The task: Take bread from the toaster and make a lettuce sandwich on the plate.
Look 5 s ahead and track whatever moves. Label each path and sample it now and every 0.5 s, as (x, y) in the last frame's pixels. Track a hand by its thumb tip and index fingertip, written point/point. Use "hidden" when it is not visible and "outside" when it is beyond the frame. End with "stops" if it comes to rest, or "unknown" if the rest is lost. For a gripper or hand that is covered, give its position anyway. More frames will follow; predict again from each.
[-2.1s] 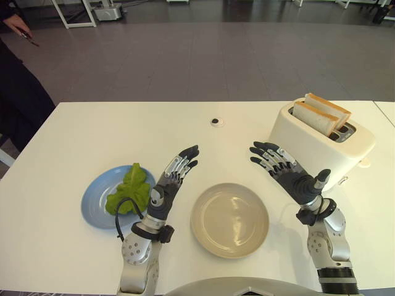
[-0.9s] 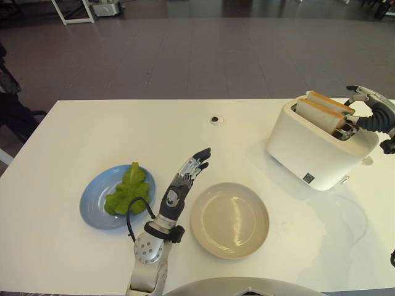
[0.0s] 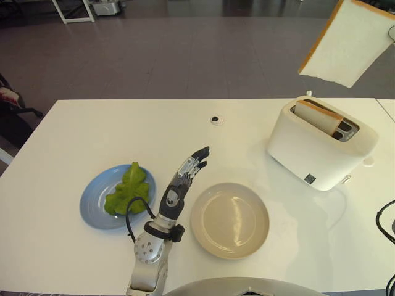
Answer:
white bread slice: (350, 41) (245, 192) (229, 218) stops
green lettuce leaf: (128, 192) (128, 192) (128, 192) (130, 191) (128, 190) (127, 195) (129, 196) (122, 184) (119, 203) (117, 211) (118, 212)
left robot hand: (172, 193)/(209, 147) (151, 188)/(188, 136) (145, 183)/(181, 133) (135, 204)/(130, 178) (119, 204)/(116, 187) (111, 204)/(111, 186) (112, 203)/(113, 186) (110, 187)/(117, 172) (123, 177)/(130, 166) (120, 194)/(115, 173) (118, 210)/(112, 192)
right robot hand: (391, 33)/(394, 30) (260, 168)/(253, 162) (242, 173)/(234, 177) (279, 158)/(239, 153) (288, 155)/(240, 147) (286, 156)/(242, 148) (285, 156)/(243, 149) stops

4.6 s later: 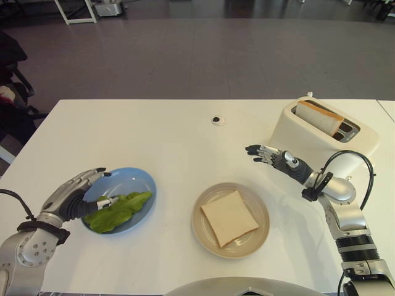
green lettuce leaf: (116, 212) (118, 212) (119, 213) (118, 211) (129, 196) (190, 194) (229, 207) (232, 214) stops
left robot hand: (118, 199)/(110, 175) (117, 213)/(113, 197) (115, 218)/(114, 206) (111, 214)/(112, 204) (117, 197)/(118, 186) (178, 191)/(181, 181) (219, 201)/(223, 193) (223, 208)/(226, 200) (203, 205)/(214, 186) (178, 200)/(199, 169) (153, 195)/(183, 151)
right robot hand: (286, 154)/(246, 147) (286, 154)/(246, 147) (286, 153)/(246, 147) (286, 153)/(246, 147) (287, 152)/(246, 146) (286, 151)/(246, 145) (284, 149)/(245, 143) (283, 149)/(243, 144) (293, 142)/(265, 134) (307, 133)/(293, 121) (320, 125)/(320, 109)

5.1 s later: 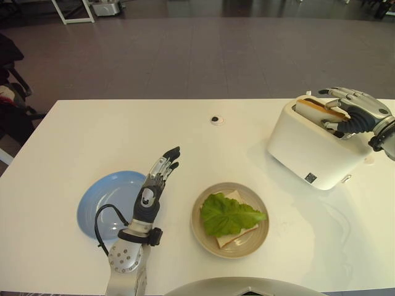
white bread slice: (229, 218) (229, 218) (228, 224) (227, 232) (226, 239) (226, 239) (226, 239) (226, 239) (226, 242) (226, 245) (227, 247)
white bread slice: (314, 125) (337, 74) (320, 89) (276, 149) (244, 194) (237, 218) (232, 227) (230, 228) (230, 230) (230, 232) (230, 236)
green lettuce leaf: (230, 215) (230, 215) (229, 220) (227, 228) (226, 235) (226, 235) (226, 236) (226, 236) (225, 239) (227, 242) (228, 246)
beige plate: (230, 220) (230, 220) (229, 225) (227, 233) (226, 239) (226, 239) (226, 239) (226, 239) (226, 241) (225, 243) (226, 246)
left robot hand: (147, 194)/(180, 147) (158, 196)/(182, 147) (178, 208)/(193, 157) (203, 226)/(211, 173) (223, 240)/(225, 185) (212, 237)/(212, 170) (209, 233)/(209, 177) (208, 243)/(210, 196) (213, 267)/(225, 226) (212, 280)/(232, 242) (209, 282)/(230, 248)
right robot hand: (323, 123)/(326, 107) (356, 64)/(363, 55) (337, 75)/(342, 68) (284, 132)/(283, 124) (241, 173)/(236, 164) (239, 198)/(234, 187) (234, 207)/(228, 195) (231, 210)/(226, 198) (230, 213)/(226, 199) (228, 211)/(224, 200) (241, 169)/(227, 154)

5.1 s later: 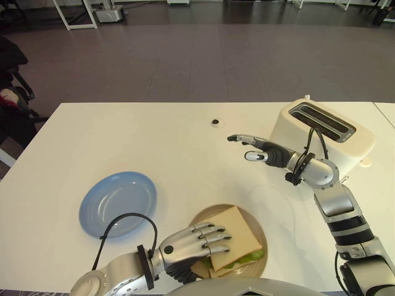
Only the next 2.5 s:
white bread slice: (228, 248) (228, 211) (220, 205) (220, 205) (222, 154) (220, 149)
white bread slice: (230, 238) (230, 203) (221, 194) (221, 194) (224, 145) (223, 139)
green lettuce leaf: (228, 247) (227, 211) (219, 201) (219, 201) (222, 152) (220, 146)
beige plate: (226, 246) (227, 212) (218, 204) (218, 204) (221, 153) (220, 148)
left robot hand: (209, 282)/(230, 249) (213, 236)/(230, 212) (190, 226)/(206, 168) (192, 267)/(202, 253) (197, 187)/(203, 178) (206, 211)/(214, 178)
right robot hand: (245, 156)/(228, 139) (254, 156)/(235, 135) (286, 184)/(252, 148) (260, 257)/(250, 246) (233, 190)/(229, 180) (261, 191)/(236, 162)

